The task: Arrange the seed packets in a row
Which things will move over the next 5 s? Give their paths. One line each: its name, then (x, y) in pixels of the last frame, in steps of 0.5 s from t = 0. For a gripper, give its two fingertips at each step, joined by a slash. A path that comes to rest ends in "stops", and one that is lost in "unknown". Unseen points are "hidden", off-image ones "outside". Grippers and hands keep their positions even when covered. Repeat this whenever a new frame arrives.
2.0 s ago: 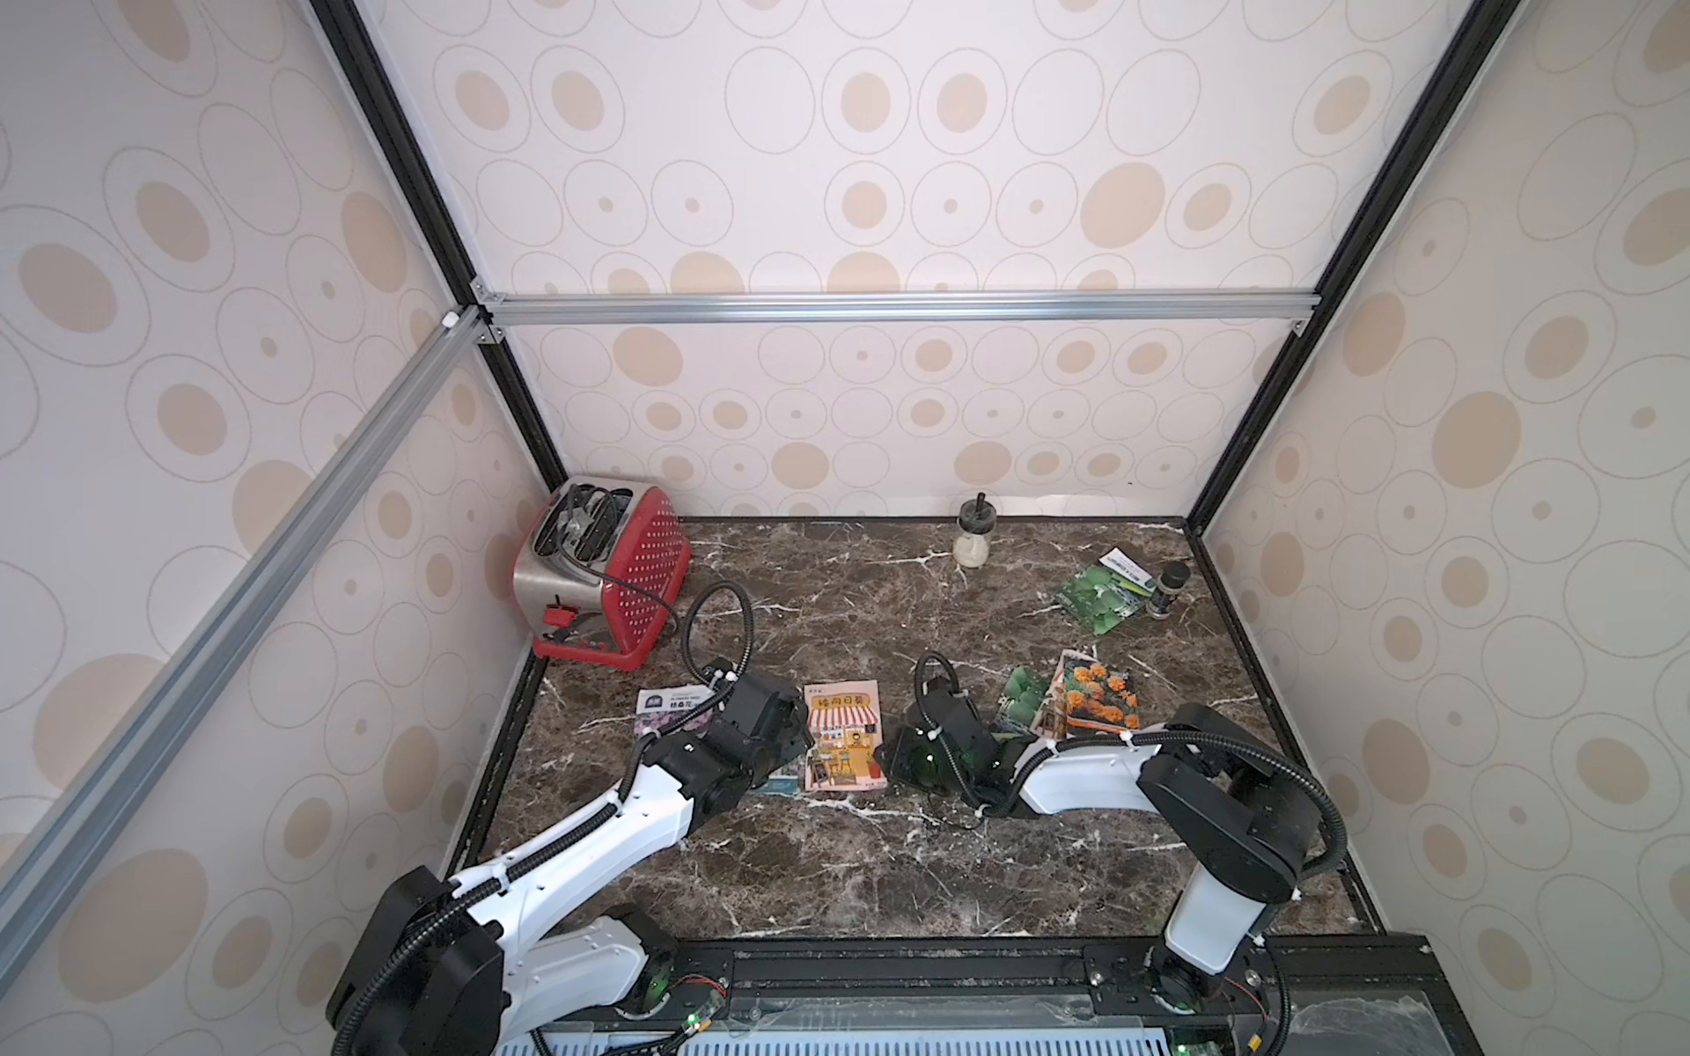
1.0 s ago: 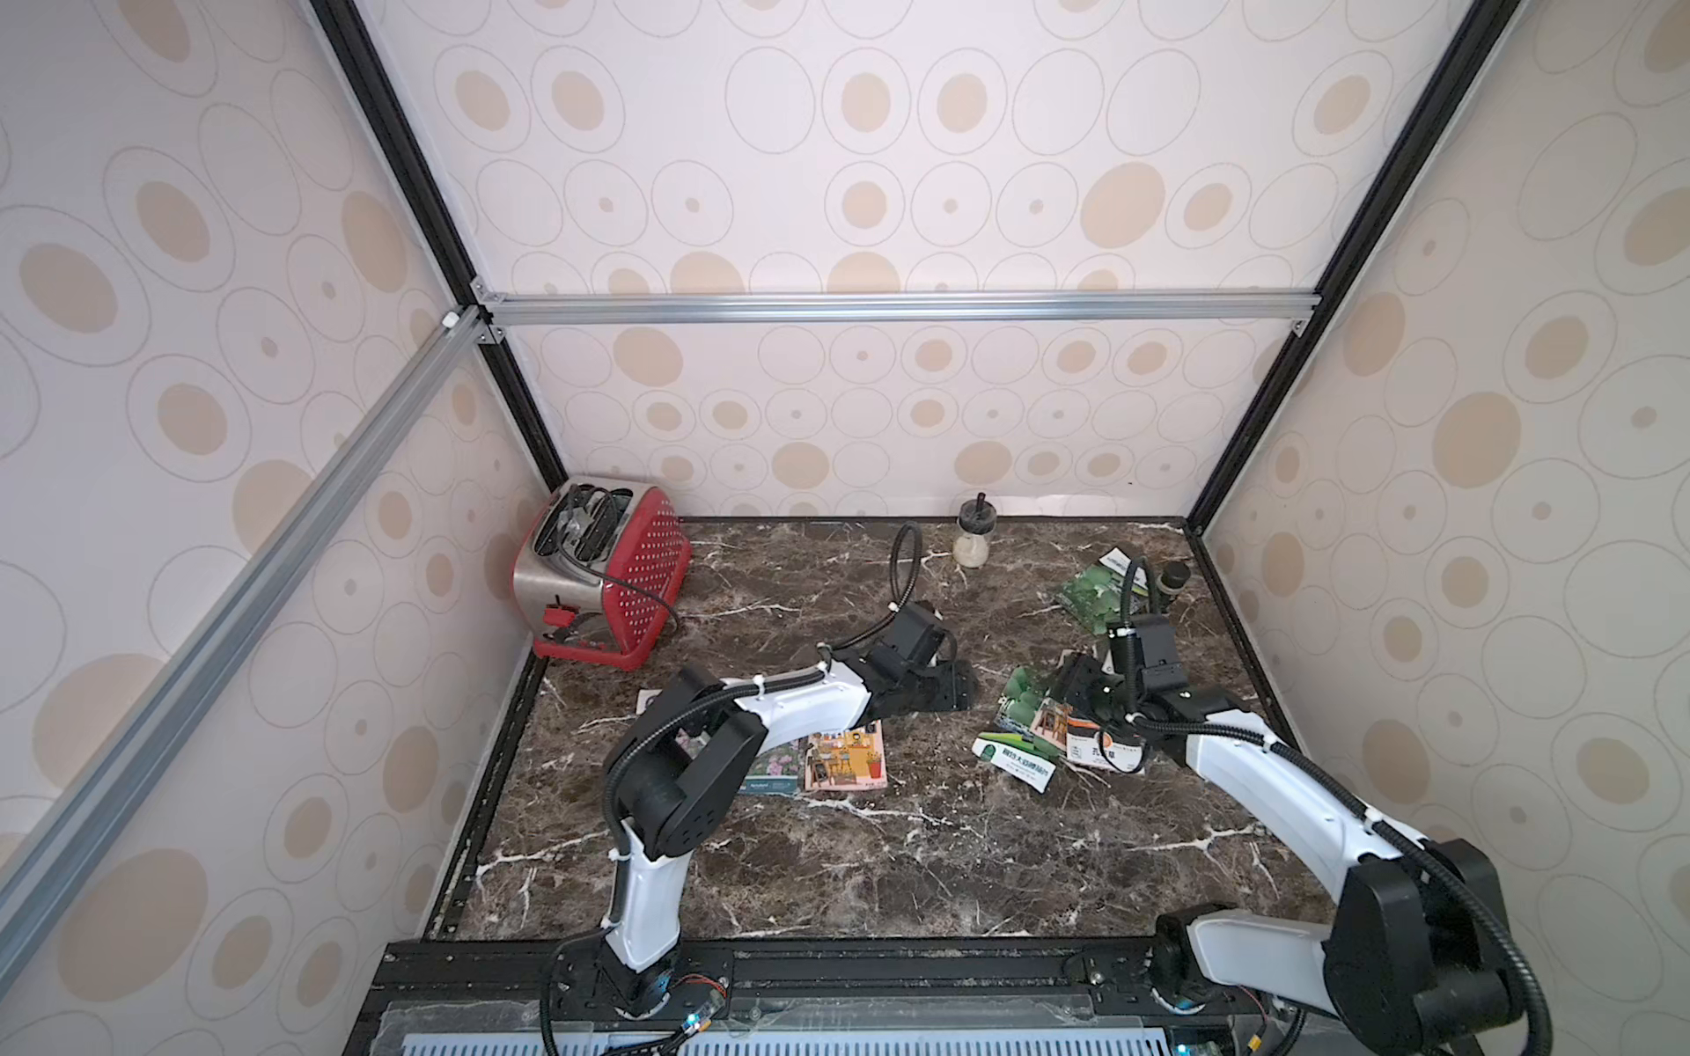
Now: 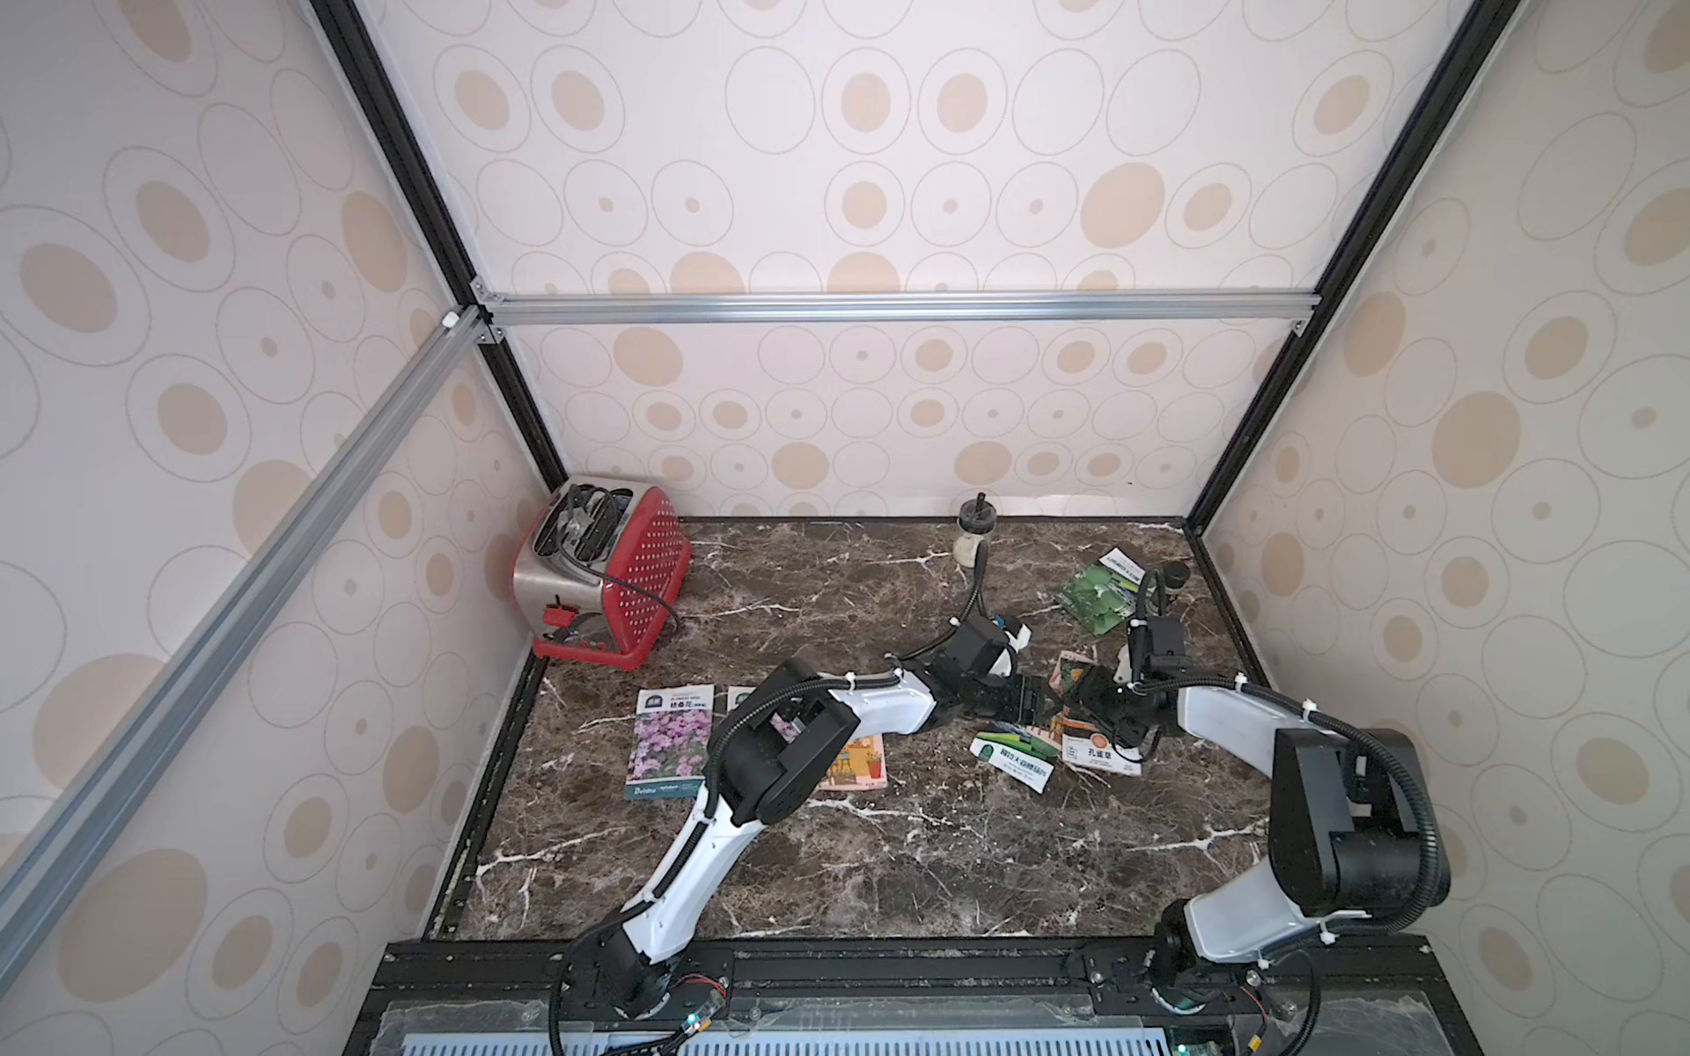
pink seed packet with striped awning: (1072, 705) (1065, 697) (1062, 697) (1061, 695) (1060, 694) (1028, 669) (977, 626) (919, 666) (914, 695) (932, 714) (941, 731)
robot's left gripper: (1025, 703)/(1063, 708) (1035, 714)/(1070, 721) (1026, 716)/(1064, 725) (1031, 712)/(1065, 721) (1043, 721)/(1044, 721) (1044, 714)/(1045, 715) (976, 643)/(977, 643) (892, 690)/(893, 690) (896, 700)/(898, 700) (918, 734)/(920, 735) (911, 751)/(923, 753)
robot's right gripper: (1066, 696)/(1097, 719) (1066, 685)/(1089, 711) (1066, 683)/(1086, 709) (1064, 681)/(1082, 707) (1063, 680)/(1080, 706) (1084, 659)/(1107, 686) (1083, 647)/(1110, 669) (995, 689)/(1023, 706) (1001, 705)/(1028, 723) (1033, 704)/(1064, 722) (1029, 701)/(1060, 718)

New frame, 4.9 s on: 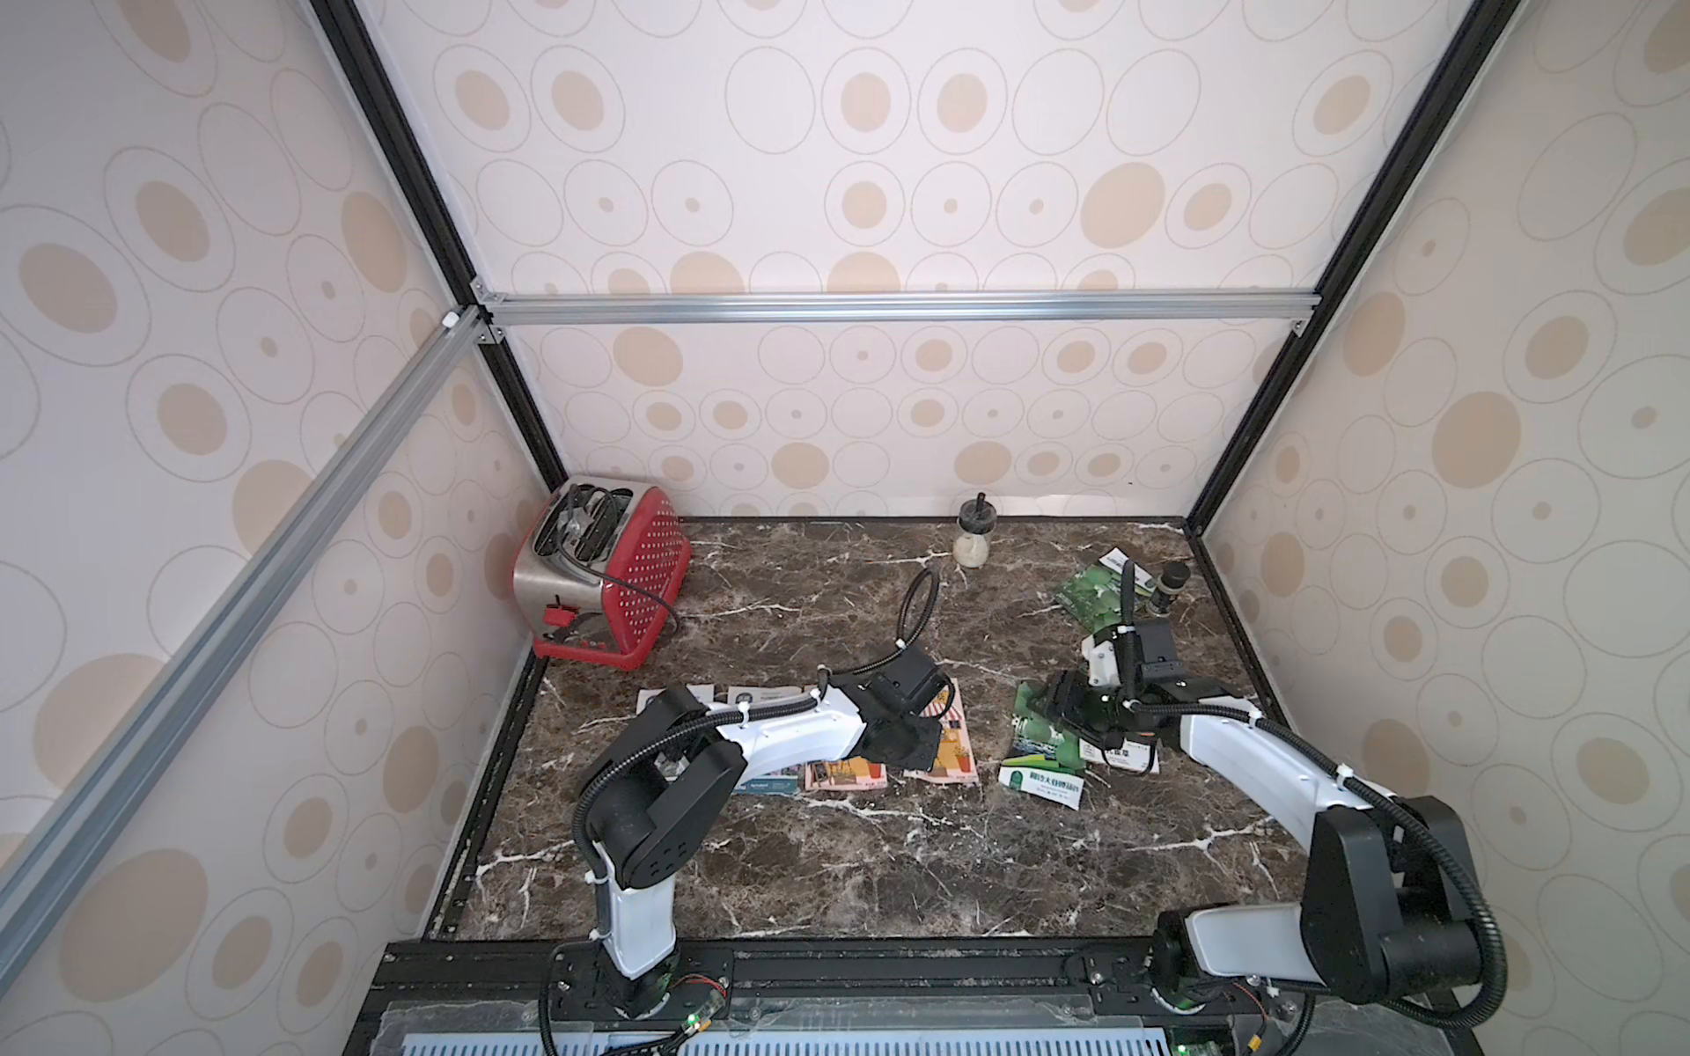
robot's left gripper: (919, 751)/(920, 752) (883, 715)/(928, 726) (772, 650)/(830, 648) (718, 679)/(777, 666) (720, 693)/(777, 679) (723, 694)/(780, 680) (733, 698)/(789, 684) (736, 698)/(792, 686) (753, 696)/(808, 686) (861, 692)/(914, 698) (828, 664)/(884, 667)
robot's right gripper: (1030, 701)/(1061, 718) (1010, 703)/(1042, 716) (944, 701)/(980, 702) (923, 721)/(960, 715) (915, 728)/(951, 719) (907, 727)/(943, 716) (904, 727)/(940, 715) (906, 720)/(944, 707) (939, 670)/(979, 666) (990, 695)/(1026, 703) (990, 668)/(1022, 679)

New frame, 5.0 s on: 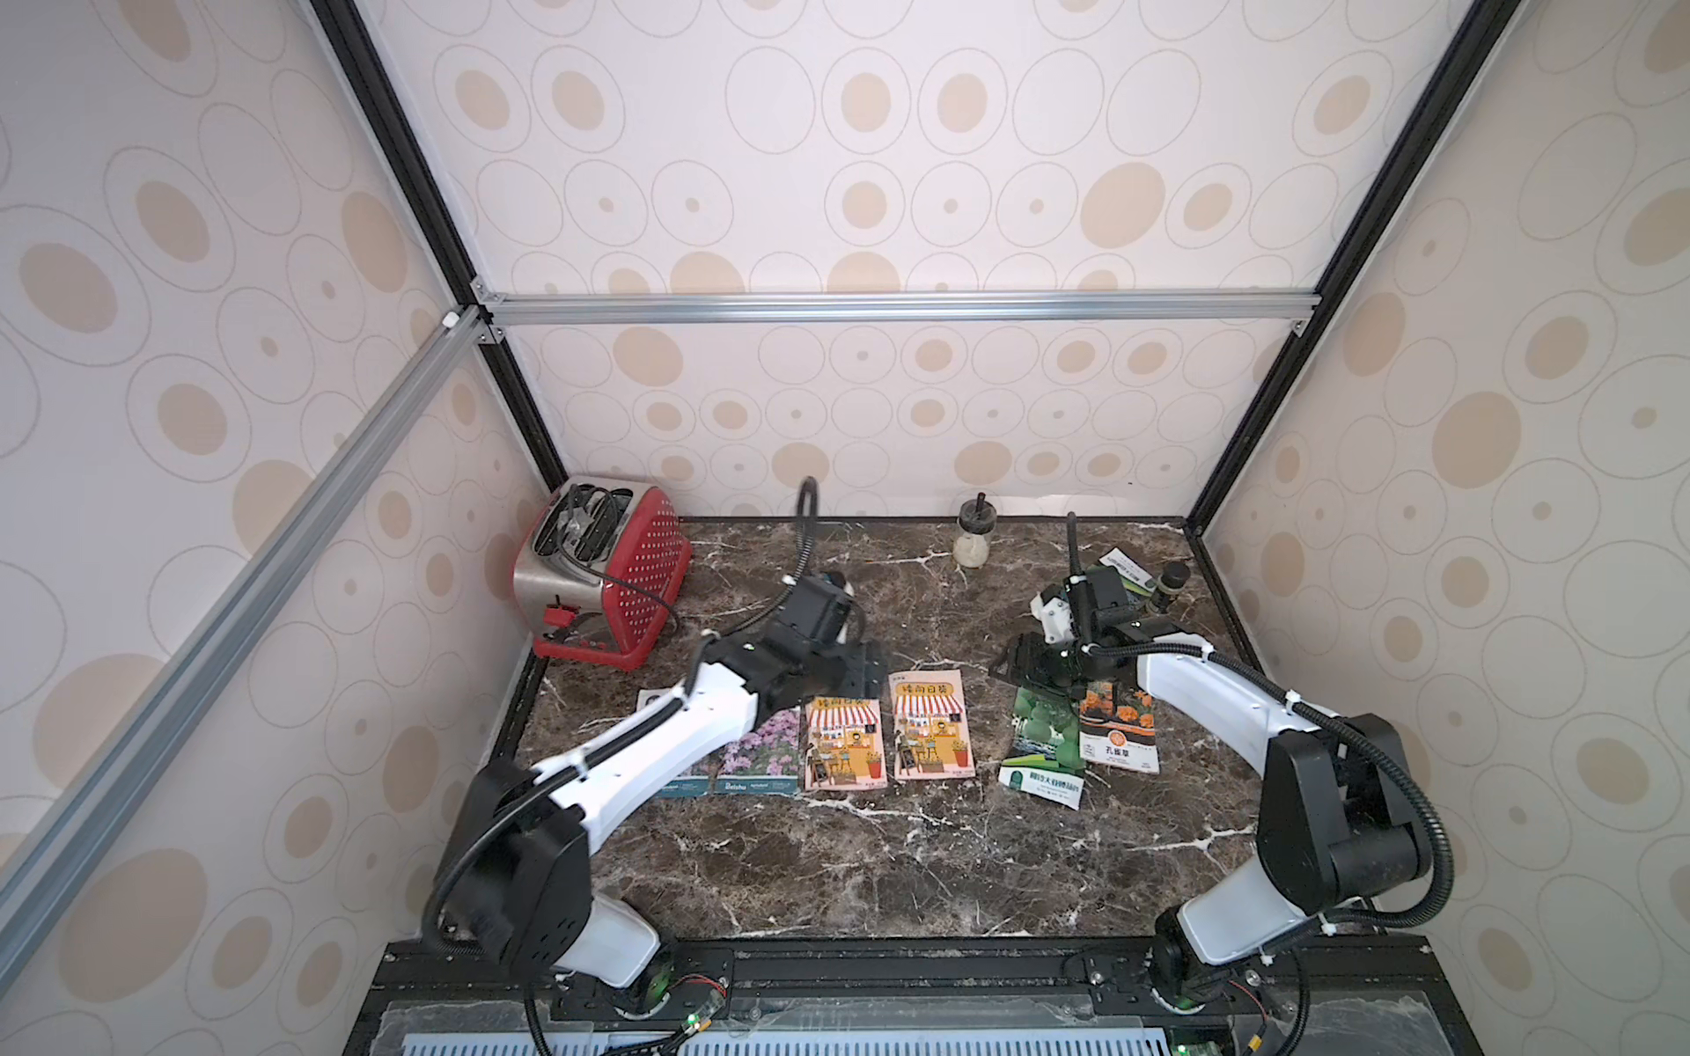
robot's left gripper: (827, 664)/(883, 667) (800, 664)/(856, 662) (829, 678)/(883, 679) (821, 671)/(876, 670) (819, 675)/(873, 673) (820, 675)/(874, 673) (820, 676)/(874, 673) (820, 675)/(875, 673) (889, 668)/(942, 673) (967, 708)/(1017, 724) (953, 671)/(1007, 689)
robot's right gripper: (990, 668)/(1022, 679) (983, 665)/(1012, 675) (956, 652)/(983, 661) (907, 640)/(932, 647) (899, 648)/(924, 655) (897, 657)/(923, 663) (897, 662)/(922, 667) (896, 651)/(922, 657) (999, 609)/(1026, 620) (1056, 702)/(1086, 718) (1046, 737)/(1079, 750)

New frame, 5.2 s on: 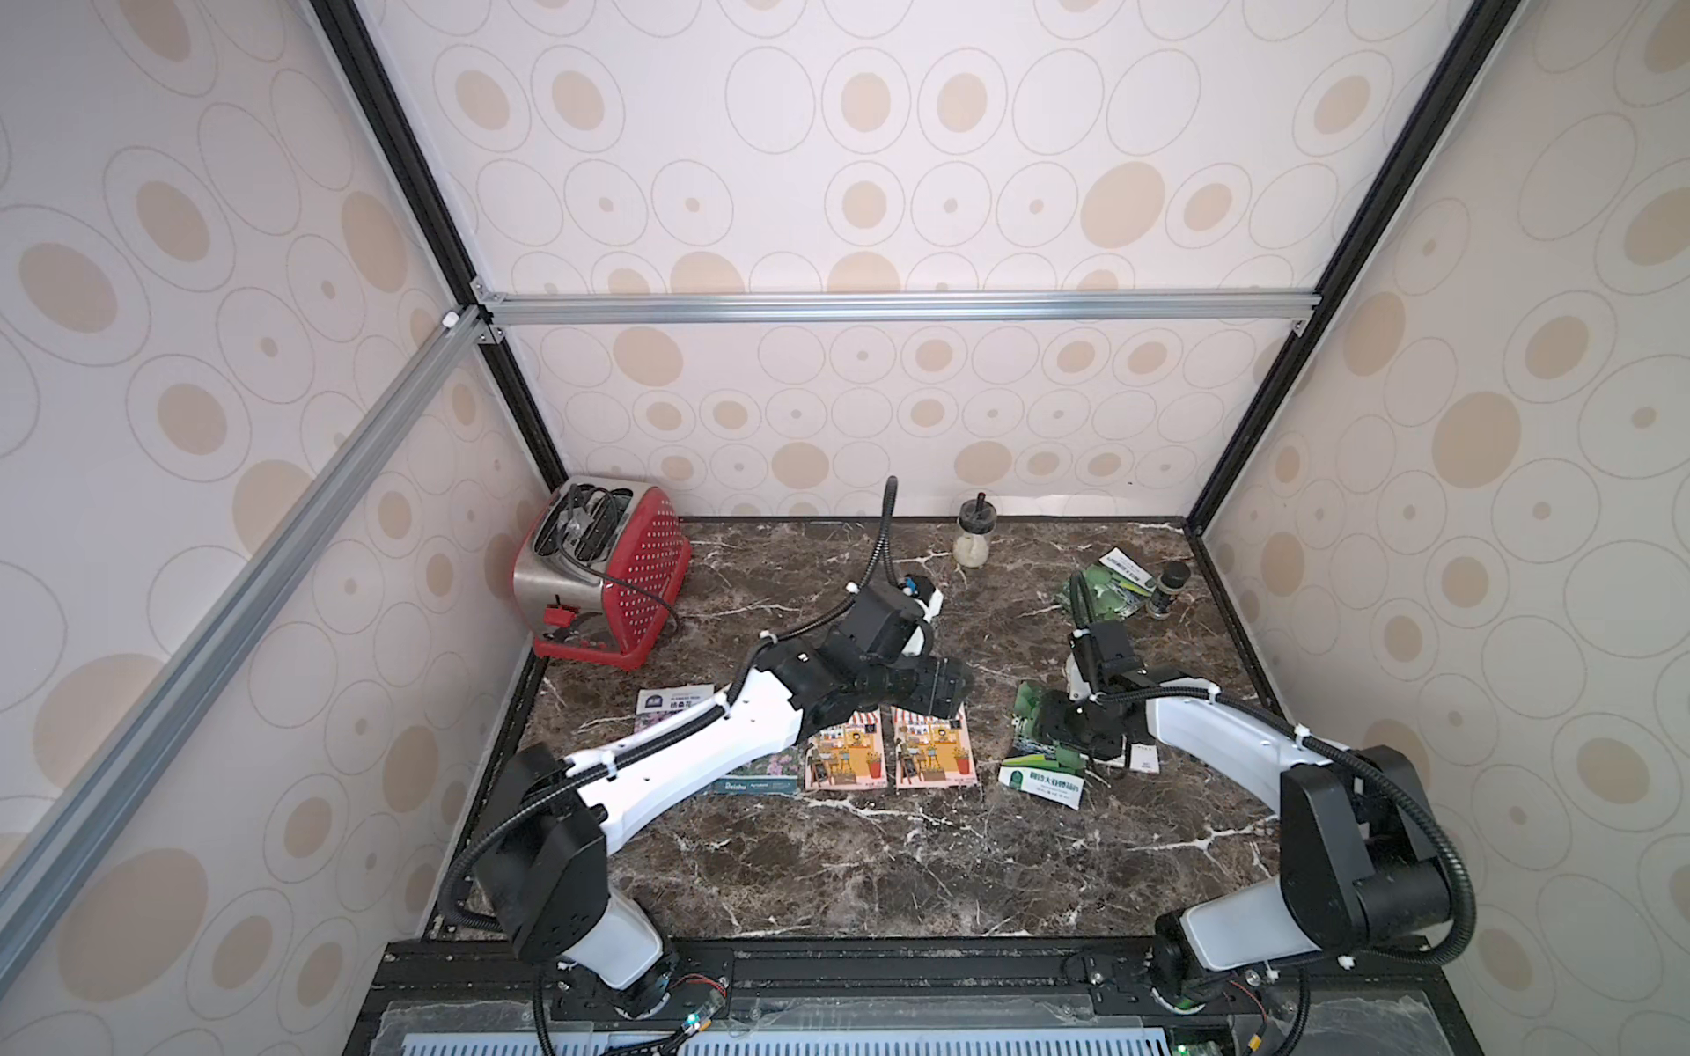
green gourd seed packet: (1046, 744) (1043, 739) (1037, 728) (1019, 723) stops
robot's left gripper: (912, 667)/(968, 682) (868, 676)/(927, 688) (861, 677)/(919, 688) (859, 679)/(918, 689) (860, 680)/(919, 691) (860, 680)/(919, 691) (864, 679)/(922, 690) (886, 685)/(941, 695) (900, 680)/(954, 690) stops
robot's right gripper: (1034, 729)/(1068, 739) (1017, 733)/(1052, 737) (1004, 721)/(1041, 720) (986, 722)/(1022, 716) (979, 723)/(1014, 716) (985, 716)/(1023, 708) (1025, 626)/(1065, 629) (1055, 571)/(1091, 580) (1052, 562)/(1094, 571) (1051, 589)/(1092, 596) (1061, 599)/(1082, 602)

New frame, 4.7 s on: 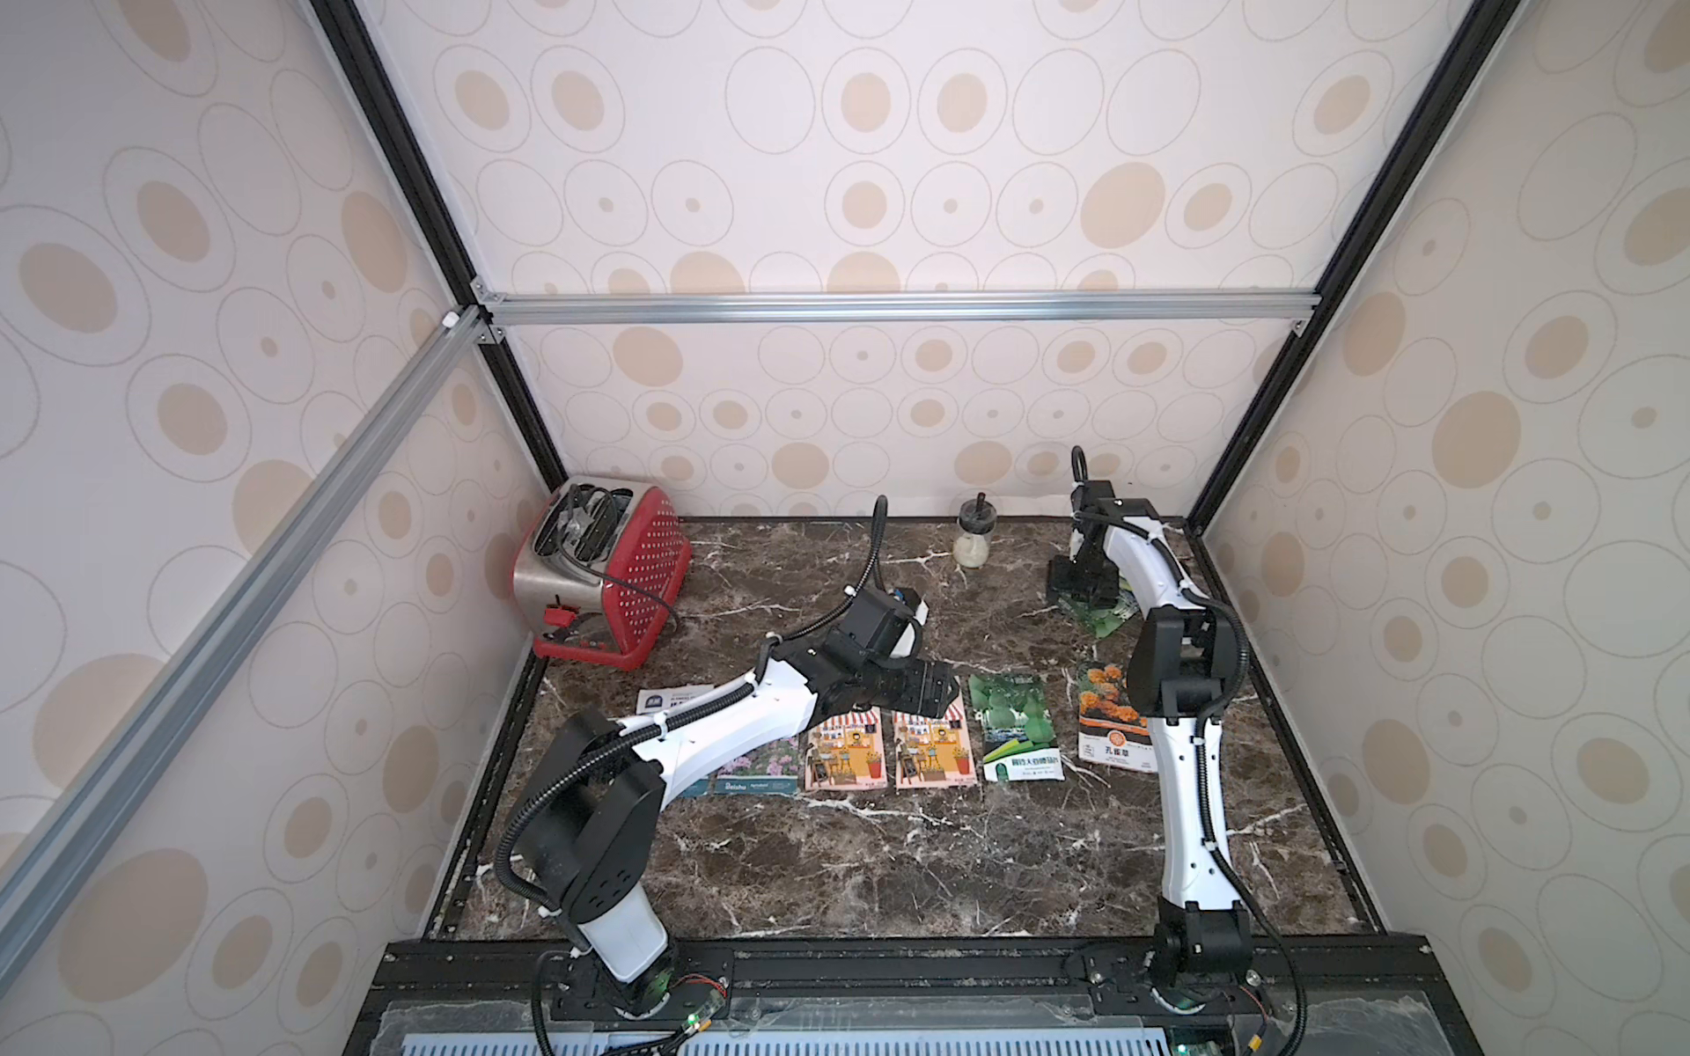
green leafy seed packet: (1104, 597) (1096, 605) (1088, 614) (1080, 623) (1071, 622) (1064, 619) (1060, 615) (1048, 610) stops
robot's left gripper: (902, 681)/(955, 690) (901, 681)/(955, 690) (900, 680)/(954, 690) (901, 680)/(954, 690) (901, 679)/(955, 689) (902, 680)/(956, 689) (902, 680)/(956, 689) (902, 680)/(956, 689) (902, 681)/(955, 690) (907, 674)/(960, 684) (929, 659)/(981, 669)
robot's right gripper: (1054, 594)/(1090, 600) (1066, 600)/(1079, 602) (1065, 609)/(1065, 609) (1024, 631)/(1047, 634) (1075, 617)/(1105, 630) (1073, 629)/(1105, 647) (1065, 616)/(1097, 631) (1048, 624)/(1077, 627) (1059, 630)/(1065, 631) (1045, 625)/(1072, 629) (1037, 609)/(1063, 614)

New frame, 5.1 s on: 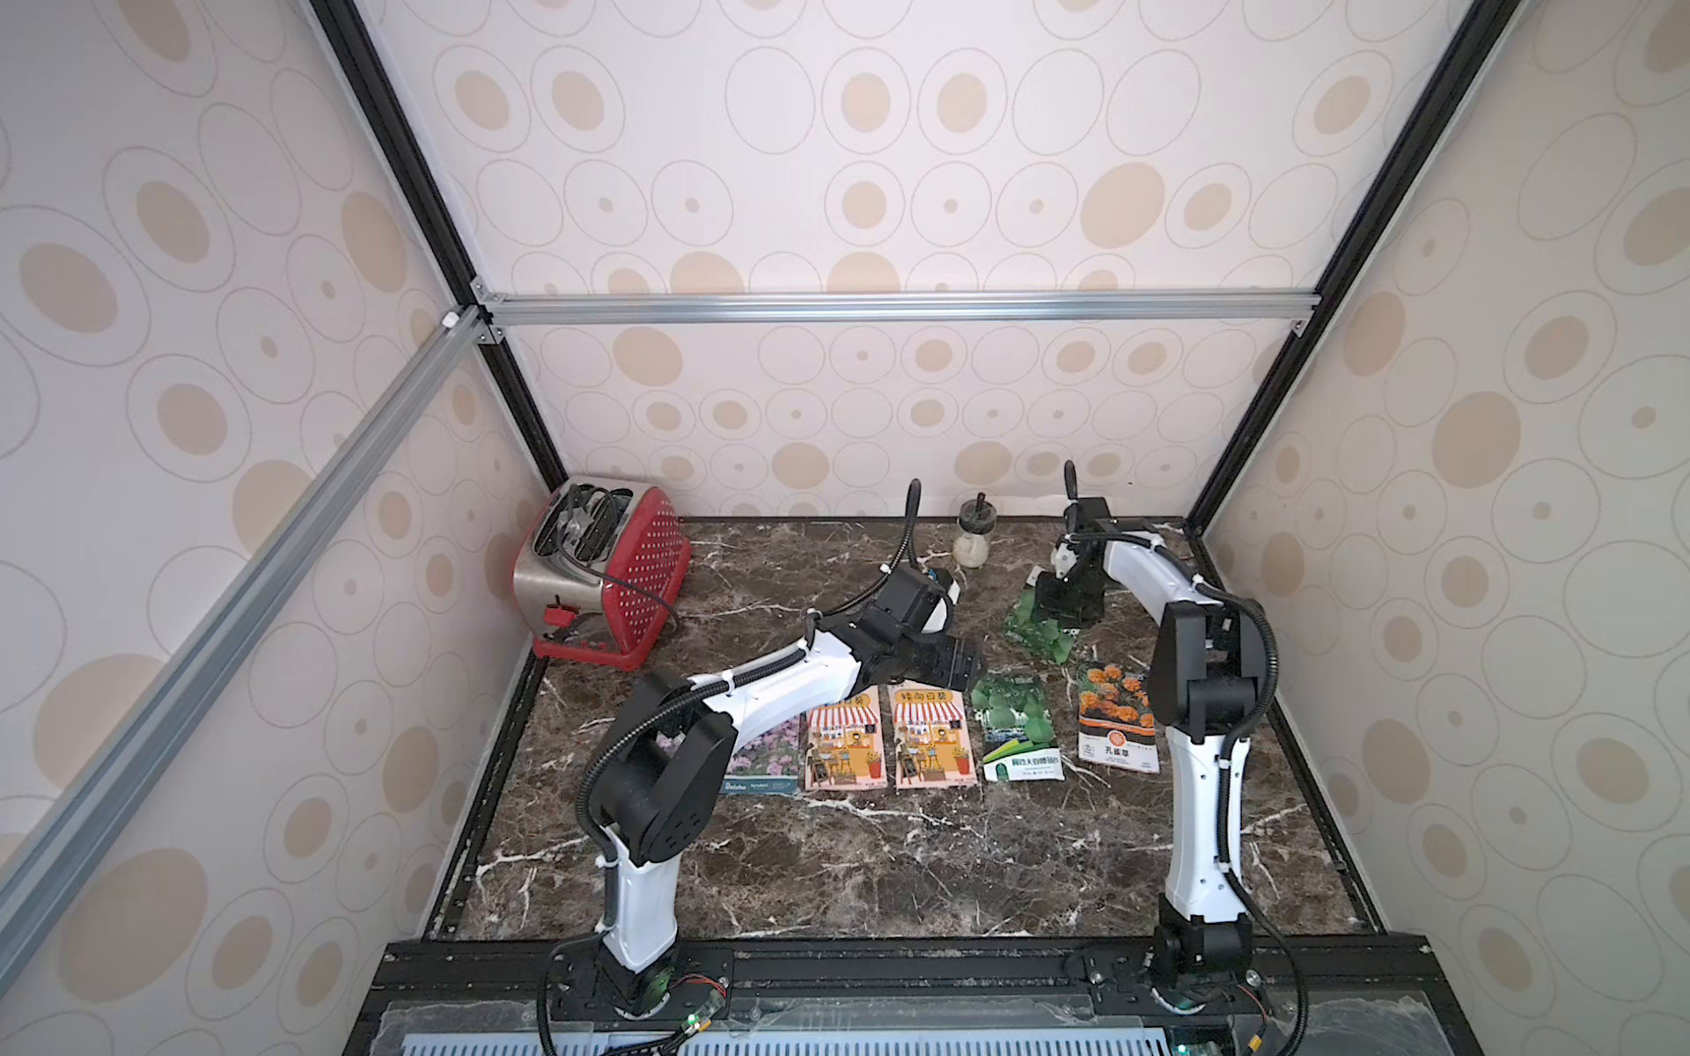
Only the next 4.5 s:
robot's left gripper: (932, 656)/(984, 667) (942, 650)/(993, 662) (944, 651)/(994, 662) (971, 644)/(1018, 654) (997, 645)/(1042, 655) stops
robot's right gripper: (1034, 613)/(1059, 618) (1002, 618)/(1025, 624) (972, 605)/(992, 615) (1026, 569)/(1043, 583) (1043, 576)/(1063, 588) (1060, 571)/(1081, 584) (1068, 595)/(1089, 610) (1069, 586)/(1091, 600) (1065, 589)/(1072, 594) (1067, 591)/(1067, 591)

